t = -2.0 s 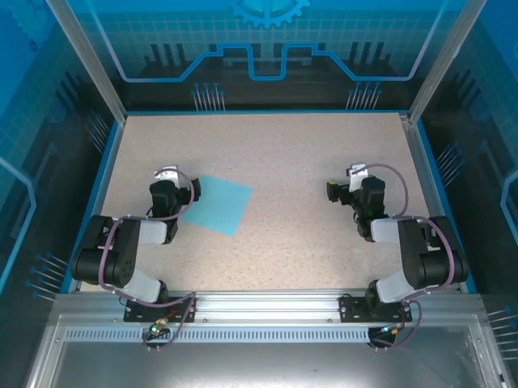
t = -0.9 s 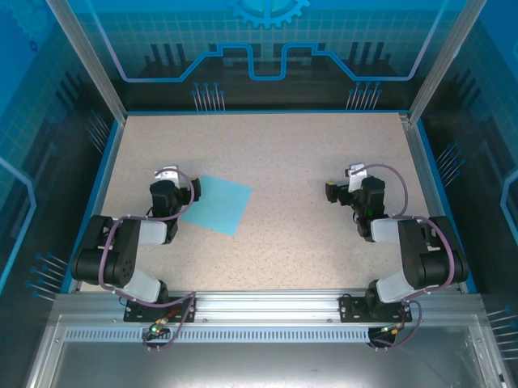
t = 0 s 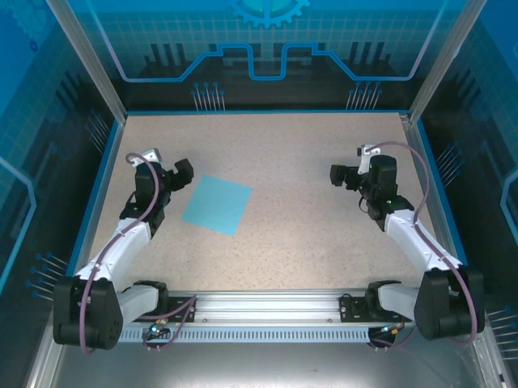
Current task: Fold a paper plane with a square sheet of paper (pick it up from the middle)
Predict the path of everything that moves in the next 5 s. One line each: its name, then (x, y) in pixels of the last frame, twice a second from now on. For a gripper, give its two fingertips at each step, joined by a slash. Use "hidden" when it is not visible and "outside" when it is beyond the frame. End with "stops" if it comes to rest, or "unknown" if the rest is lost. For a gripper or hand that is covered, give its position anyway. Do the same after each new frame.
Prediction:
light blue paper sheet: (218, 204) (218, 204) (218, 204) (234, 208) (237, 209) (241, 210) (259, 211) (270, 210) (273, 209) (276, 207) (277, 207)
robot's left gripper: (158, 175)/(183, 163) (201, 205)/(221, 194) (209, 215)/(229, 204) (239, 225)/(258, 213) (209, 208)/(229, 193) (187, 217)/(208, 203) (191, 217)/(212, 203) (189, 213)/(212, 202) (190, 216)/(213, 207) (198, 211)/(220, 202) (199, 209)/(222, 200)
robot's right gripper: (337, 167)/(365, 167) (304, 195)/(325, 198) (284, 208)/(306, 209) (287, 216)/(309, 220) (262, 210)/(283, 212) (229, 203)/(250, 205) (256, 204)/(277, 209) (256, 211)/(279, 213) (250, 220)/(273, 220) (261, 213)/(287, 210) (260, 201)/(288, 196)

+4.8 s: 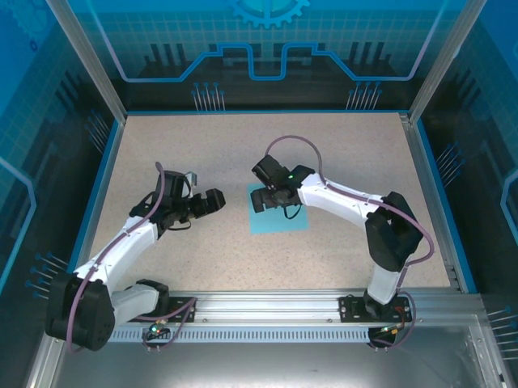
robot's right gripper: (261, 203)/(289, 196) (263, 209)/(290, 205) (262, 212)/(288, 208) (262, 211)/(288, 207) (264, 210)/(290, 206) (266, 210)/(288, 208) (267, 209)/(286, 207) (263, 210)/(289, 206) (264, 211)/(288, 208) (267, 209)/(283, 207) (262, 206)/(287, 202)

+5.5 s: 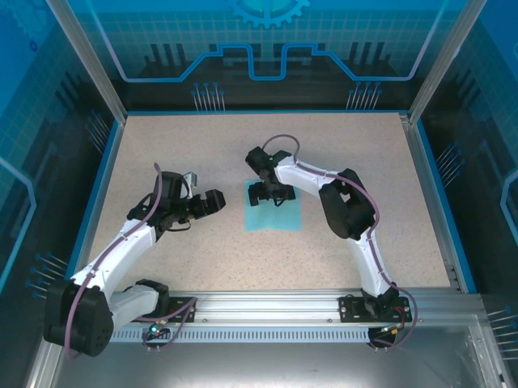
light blue paper sheet: (273, 205) (272, 205) (271, 205) (271, 205) (271, 205) (266, 198) (264, 203) (271, 218) (277, 221) stops
robot's left gripper: (200, 209)/(222, 201) (201, 211)/(223, 202) (202, 212)/(224, 203) (202, 213)/(224, 204) (202, 213)/(224, 204) (201, 211)/(223, 203) (207, 208)/(228, 199) (220, 211)/(240, 204) (226, 211)/(245, 205) (255, 221)/(267, 216) (266, 222)/(277, 216)
robot's right gripper: (258, 203)/(284, 199) (262, 202)/(281, 199) (256, 195)/(282, 190) (258, 198)/(284, 196) (263, 197)/(280, 196) (265, 189)/(274, 189) (268, 193)/(275, 196) (272, 205)/(287, 209) (277, 211)/(295, 214) (285, 210)/(302, 216) (285, 208)/(302, 216)

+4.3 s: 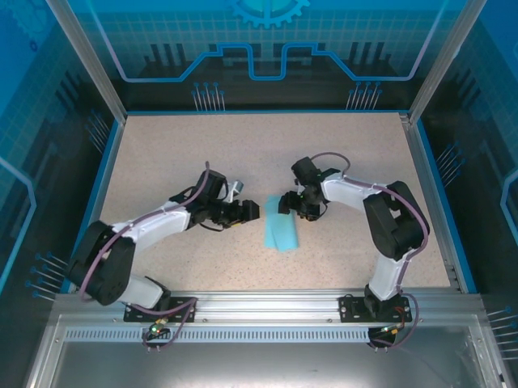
light blue paper sheet: (281, 222) (281, 221) (280, 220) (280, 219) (279, 219) (279, 220) (278, 217) (278, 216) (277, 217) (276, 214) (274, 204)
robot's left gripper: (246, 220)/(260, 216) (261, 221)/(273, 215) (270, 222)/(279, 217) (277, 214)/(278, 213) (275, 216)/(276, 216) (273, 217)/(276, 215) (276, 212)/(277, 211) (270, 214)/(276, 212) (268, 216)/(272, 214) (258, 215)/(270, 211) (239, 201)/(254, 196)
robot's right gripper: (283, 213)/(301, 217) (285, 209)/(302, 216) (285, 208)/(302, 216) (282, 206)/(299, 214) (284, 212)/(296, 218) (284, 219)/(293, 223) (282, 215)/(293, 219) (283, 215)/(293, 219) (279, 216)/(289, 220) (277, 213)/(285, 217) (273, 201)/(279, 206)

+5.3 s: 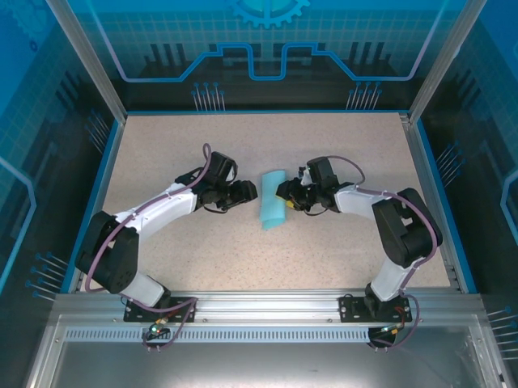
light blue paper sheet: (274, 199) (278, 209) stops
robot's left gripper: (239, 201)/(254, 196) (254, 208)/(265, 203) (256, 210)/(265, 204) (251, 205)/(260, 200) (248, 206)/(258, 201) (250, 206)/(257, 202) (260, 205)/(260, 205) (269, 204)/(269, 204) stops
robot's right gripper: (276, 195)/(282, 200) (281, 206)/(289, 213) (285, 208)/(296, 215) (283, 209)/(297, 216) (281, 208)/(297, 216) (281, 209)/(297, 217) (281, 209)/(298, 217) (281, 209)/(298, 217) (281, 209)/(298, 217) (282, 205)/(299, 213) (280, 203)/(280, 203)

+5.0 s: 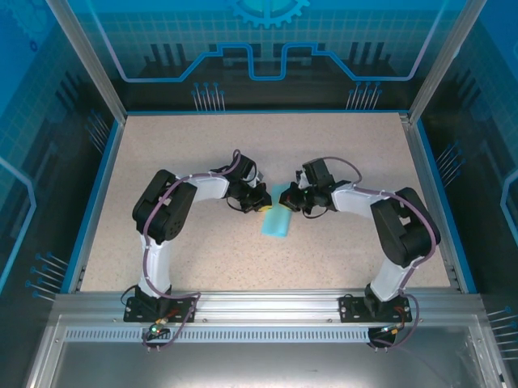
robot's right gripper: (280, 203)/(280, 203) (280, 210)/(280, 210) (285, 217)/(285, 217) (286, 215)/(286, 215) (285, 224)/(285, 224) (283, 221)/(283, 221) (280, 229)/(280, 229) (281, 226)/(282, 227) (283, 234)/(283, 234) (284, 236)/(284, 236) (288, 208)/(288, 208)

